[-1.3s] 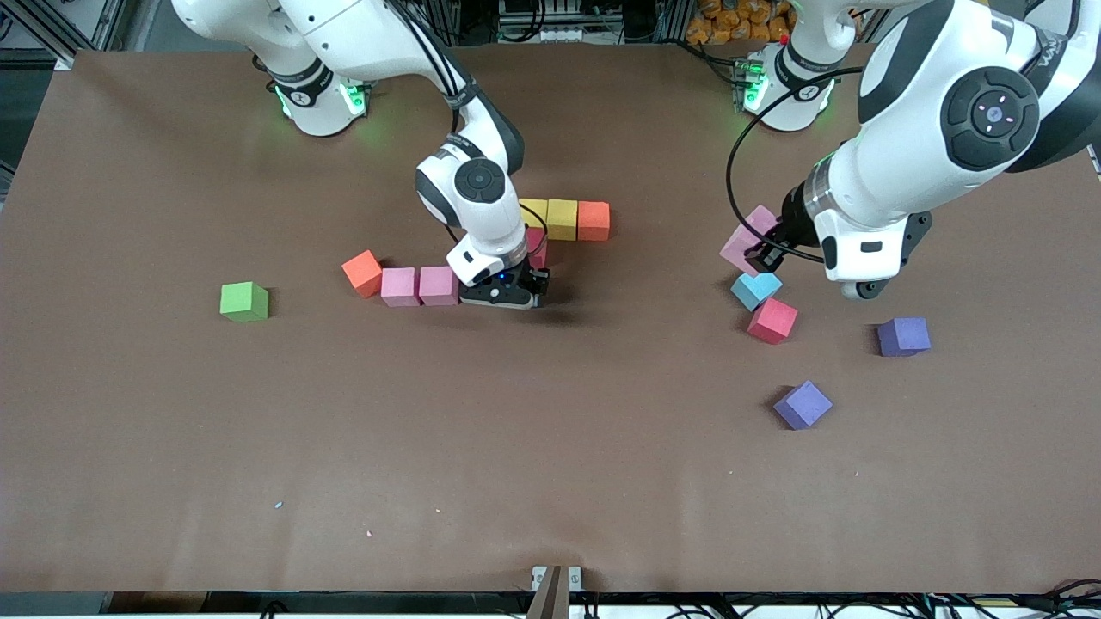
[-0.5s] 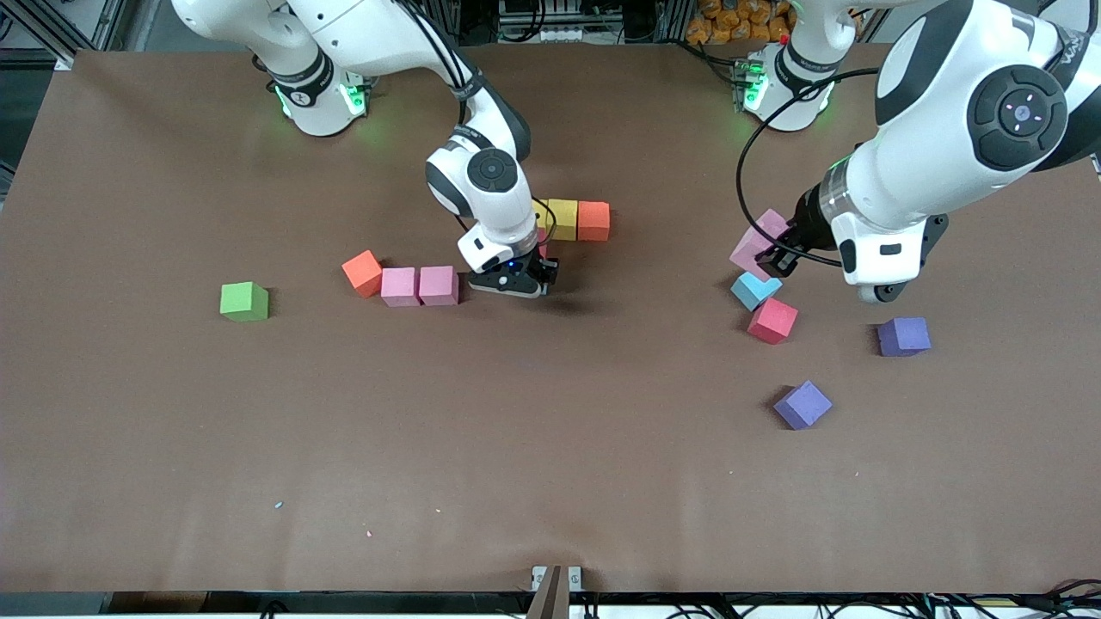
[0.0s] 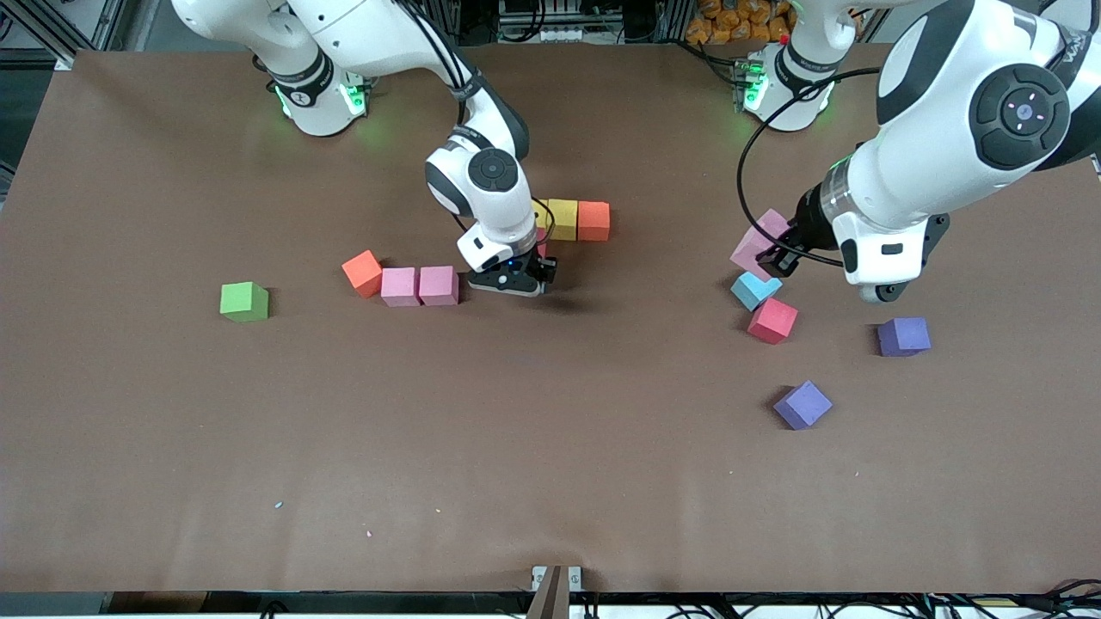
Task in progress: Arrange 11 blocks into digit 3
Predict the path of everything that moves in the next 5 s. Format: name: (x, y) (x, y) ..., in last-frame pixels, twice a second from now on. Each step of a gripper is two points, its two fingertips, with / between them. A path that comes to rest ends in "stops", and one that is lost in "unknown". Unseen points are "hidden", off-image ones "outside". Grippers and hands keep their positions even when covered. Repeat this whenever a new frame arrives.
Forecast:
pink block: (762, 244) (761, 243) (760, 242) (758, 240) (754, 238) (752, 237) (750, 237) (750, 237) (732, 234) (725, 235) (719, 236)
robot's left gripper: (763, 262)/(784, 234) (764, 261)/(785, 233) (760, 259)/(780, 230) (758, 258)/(779, 230) (756, 257)/(775, 228) (755, 257)/(775, 228) (750, 255)/(771, 227) (750, 255)/(771, 227) (731, 252)/(750, 223) (722, 253)/(740, 224) (718, 254)/(736, 224)
robot's right gripper: (513, 283)/(538, 287) (513, 283)/(538, 287) (509, 282)/(540, 287) (502, 282)/(544, 288) (489, 289)/(535, 294) (446, 304)/(494, 303) (421, 288)/(467, 283) stops

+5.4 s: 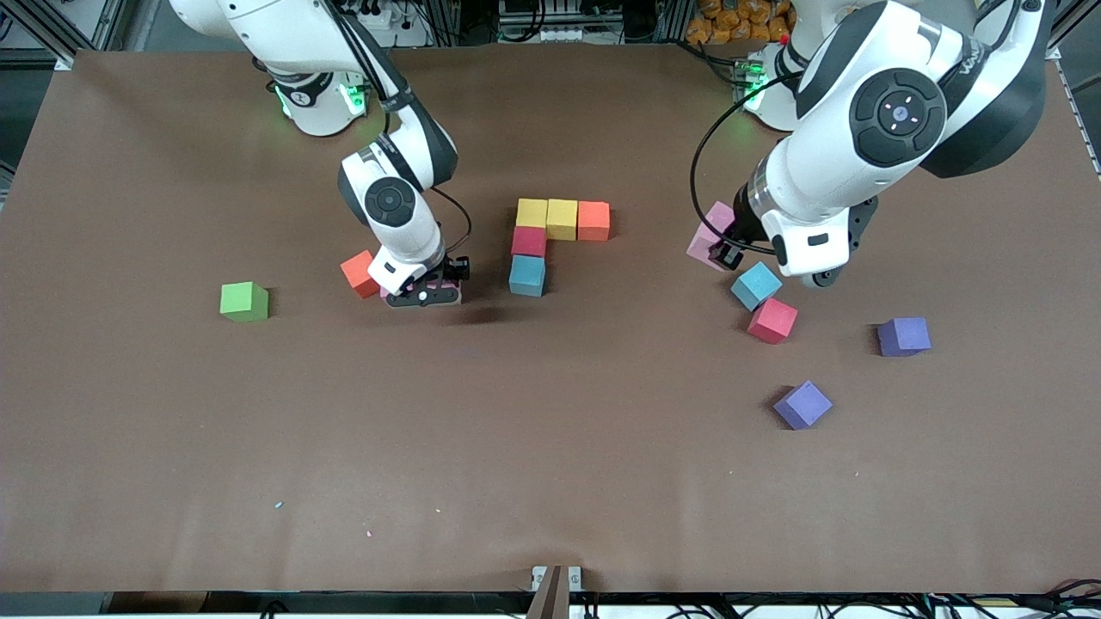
pink block: (439, 285) (446, 291) (467, 312) (490, 331) (515, 327) (520, 318) (521, 311) stops
pink block: (717, 236) (705, 234) (698, 234) (692, 234) (692, 234) (692, 234) (688, 232) (676, 232) (663, 248) (660, 269) (651, 285)
robot's left gripper: (717, 253)/(734, 224) (701, 251)/(719, 221) (690, 251)/(707, 221) (691, 251)/(707, 221) (690, 251)/(707, 221) (690, 251)/(707, 221) (688, 251)/(705, 221) (675, 250)/(692, 221) (651, 262)/(666, 234) (664, 286)/(678, 257) (653, 304)/(665, 277)
robot's right gripper: (425, 286)/(454, 284) (429, 292)/(457, 290) (443, 314)/(471, 311) (473, 331)/(501, 329) (501, 327)/(529, 326) (500, 313)/(528, 313) (507, 306)/(534, 307) stops

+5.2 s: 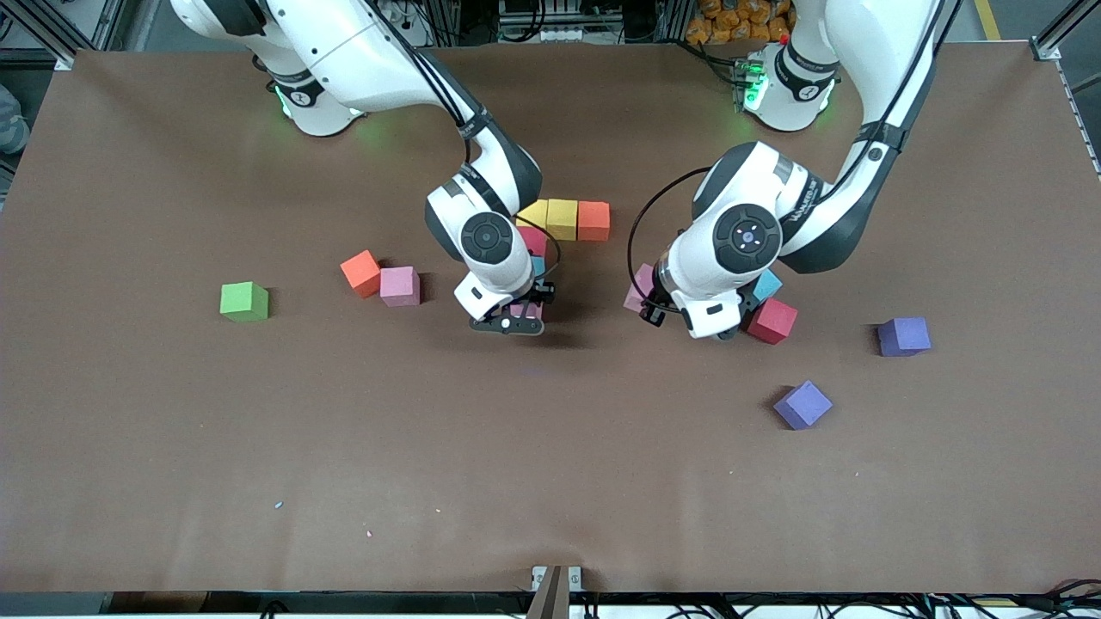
pink block: (647, 289) (636, 288) (625, 287) (615, 285) (589, 280) (583, 280) (574, 279) stops
robot's left gripper: (648, 306)/(660, 279) (634, 304)/(646, 279) (628, 305)/(640, 281) (616, 301)/(624, 275) (588, 292)/(592, 266) (583, 291)/(583, 265) (575, 287)/(575, 261) (571, 291)/(571, 266) stops
robot's right gripper: (509, 302)/(536, 303) (506, 301)/(538, 302) (498, 298)/(542, 301) (484, 303)/(529, 306) (450, 309)/(497, 307) (405, 301)/(451, 295) (363, 293)/(409, 285) (369, 288)/(412, 281) (373, 281)/(416, 274) (374, 284)/(417, 277) (382, 285)/(423, 278)

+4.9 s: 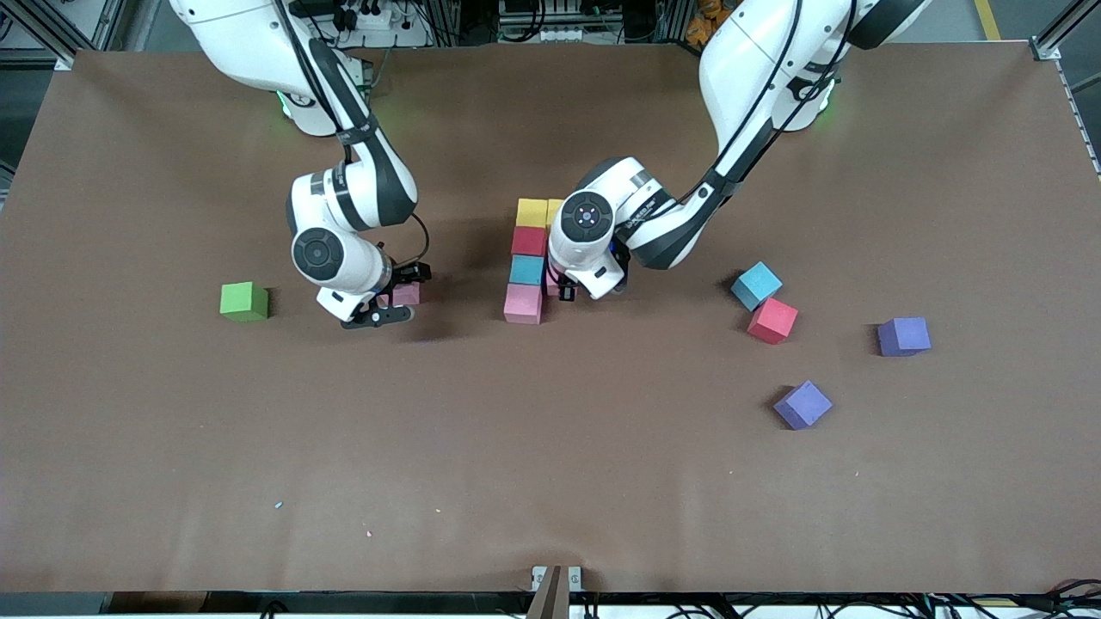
pink block: (401, 285) (410, 290) (424, 304) (441, 329) (466, 357) (499, 366) (506, 363) (509, 359) (514, 354) (518, 348) (518, 342)
robot's left gripper: (564, 288)/(565, 263) (565, 290)/(567, 265) (565, 290)/(567, 265) (564, 290)/(566, 266) (561, 291)/(563, 267) (561, 291)/(563, 267) (559, 299)/(563, 258) (556, 294)/(561, 250) (595, 301)/(604, 255) (696, 344)/(719, 301) (776, 361)/(796, 317)
robot's right gripper: (377, 285)/(419, 278) (394, 283)/(422, 278) (407, 296)/(435, 290) (423, 322)/(453, 319) (448, 349)/(478, 350) (486, 358)/(514, 363) (492, 354)/(521, 358) (497, 352)/(525, 355) (502, 349)/(531, 351) (505, 341)/(533, 343) (505, 336)/(534, 337)

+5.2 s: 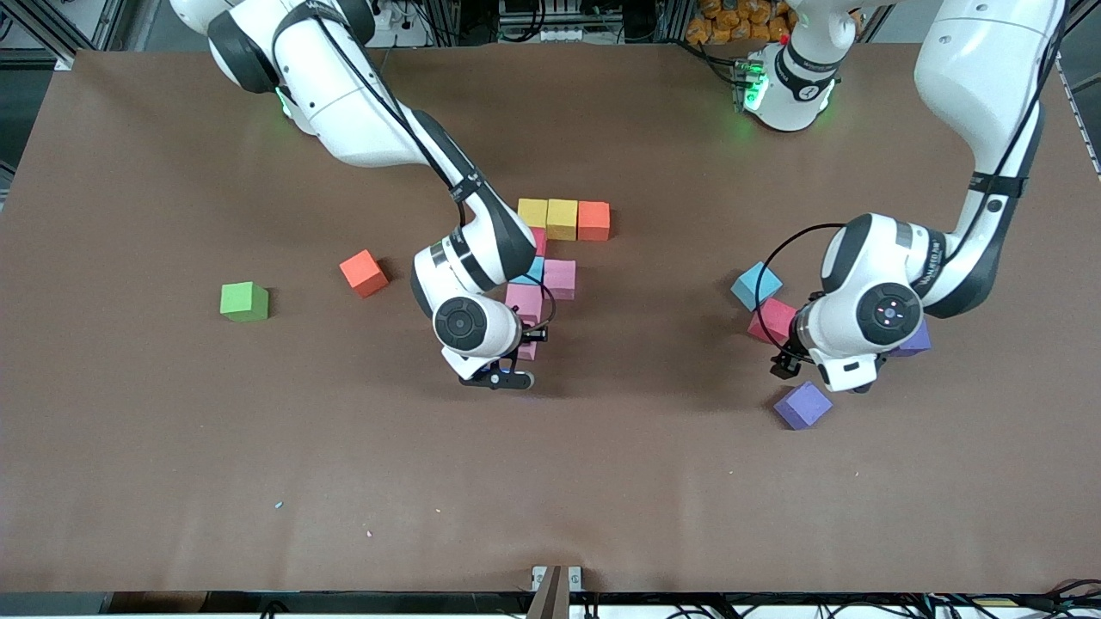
red block: (772, 320) (772, 320) (772, 320) (772, 320) (770, 337) (736, 335) (694, 326) (663, 312) (639, 299) (626, 291) (616, 285)
robot's left gripper: (778, 361)/(800, 318) (774, 349)/(795, 309) (772, 339)/(794, 300) (767, 340)/(790, 302) (771, 351)/(786, 325) (751, 360)/(761, 332) (703, 341)/(706, 314) (662, 323)/(662, 295) (648, 308)/(645, 281) (634, 303)/(631, 277) (622, 297)/(620, 271)
robot's right gripper: (505, 334)/(534, 336) (508, 330)/(537, 331) (508, 330)/(536, 331) (507, 331)/(535, 332) (506, 331)/(535, 332) (506, 330)/(535, 331) (505, 330)/(536, 331) (498, 330)/(542, 332) (495, 327)/(540, 328) (477, 316)/(525, 318) (433, 327)/(485, 325)

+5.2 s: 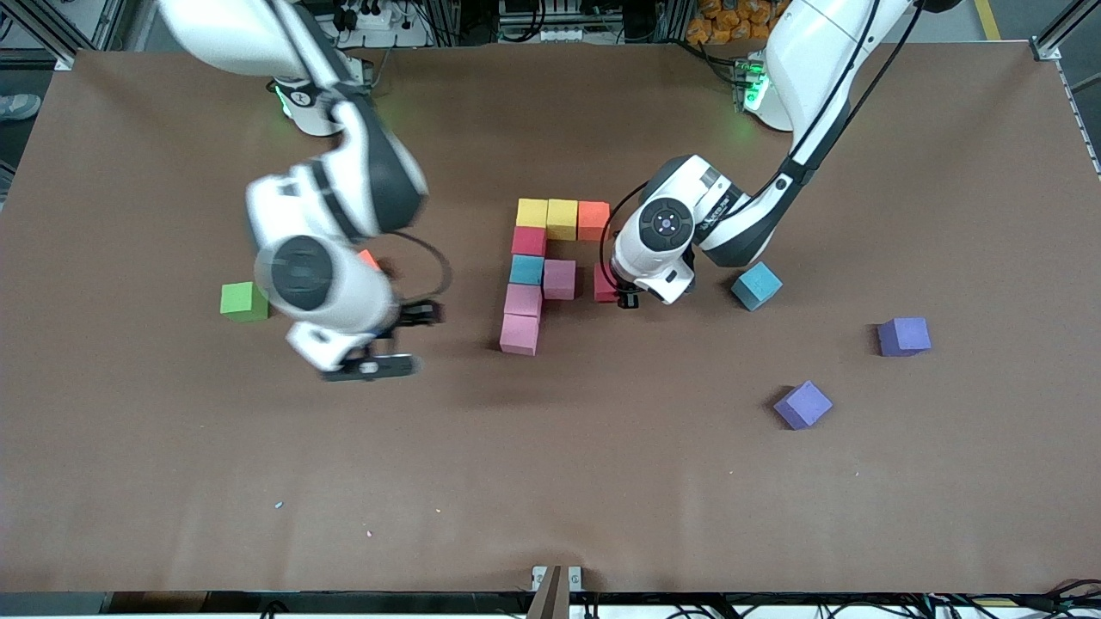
robot's left gripper: (619, 294)/(616, 268) (610, 291)/(608, 266) (606, 291)/(605, 266) (604, 291)/(602, 266) (602, 291)/(600, 266) (601, 294)/(599, 269) (600, 298)/(598, 268) (598, 304)/(597, 262) (604, 299)/(603, 255) (613, 295)/(613, 250) (649, 317)/(656, 268)
robot's right gripper: (373, 325)/(428, 321) (178, 320)/(243, 310) (86, 289)/(159, 279) (48, 274)/(124, 269) (45, 266)/(120, 263) (34, 267)/(110, 263) (26, 253)/(103, 250) (6, 222)/(83, 221) (23, 217)/(97, 216) stops

